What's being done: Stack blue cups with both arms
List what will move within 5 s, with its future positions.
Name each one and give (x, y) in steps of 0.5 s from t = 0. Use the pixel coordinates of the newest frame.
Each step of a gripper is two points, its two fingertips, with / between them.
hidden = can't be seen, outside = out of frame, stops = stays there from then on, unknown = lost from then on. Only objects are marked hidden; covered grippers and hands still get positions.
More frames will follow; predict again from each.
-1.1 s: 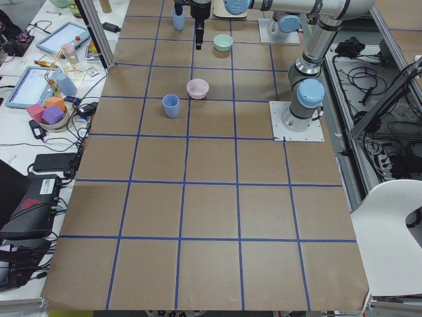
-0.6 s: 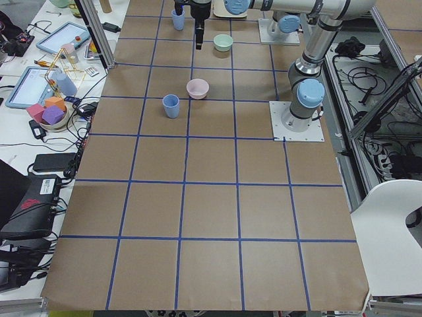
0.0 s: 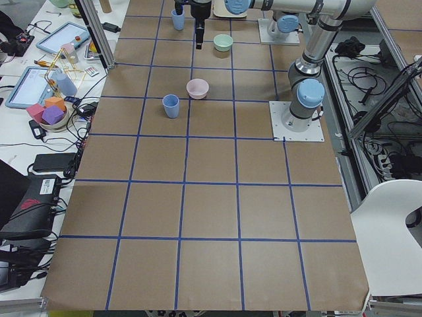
blue cup: (171, 106) (171, 106) (171, 106) (171, 106) (171, 106) (172, 91) (172, 77) (173, 62) (196, 53) (208, 55) (212, 57)
blue cup: (178, 19) (178, 19) (178, 19) (178, 19) (178, 19) hidden hidden hidden hidden (187, 5) (187, 4)
robot's left gripper: (199, 50)/(199, 36) (198, 50)/(199, 36) (186, 61)/(187, 48) (168, 91)/(170, 78) (167, 103)/(168, 91) (168, 101)/(168, 98) (160, 87)/(160, 86) (171, 56)/(171, 55) (200, 46)/(200, 45) (211, 50)/(211, 50) (209, 53)/(209, 52)
robot's right gripper: outside outside outside (173, 4)/outside (178, 9)/(176, 2) (178, 11)/(177, 7) (177, 7)/(177, 6) outside outside stops

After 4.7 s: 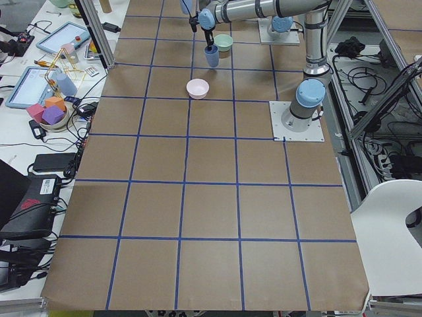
blue cup: (187, 5) (187, 4) (187, 4) hidden hidden (207, 30) (210, 37) (211, 42) (212, 45) (213, 48) (213, 50)
robot's left gripper: (210, 50)/(210, 50) (209, 53)/(209, 53) (207, 54)/(205, 49) (195, 50)/(192, 40) (195, 42)/(194, 29) stops
robot's right gripper: outside outside outside outside (199, 6)/(199, 6) (207, 24)/(207, 24) (211, 32)/(210, 32) (211, 33)/(211, 33) (212, 35)/(212, 34) (212, 36)/(211, 31) (203, 22)/(201, 13)

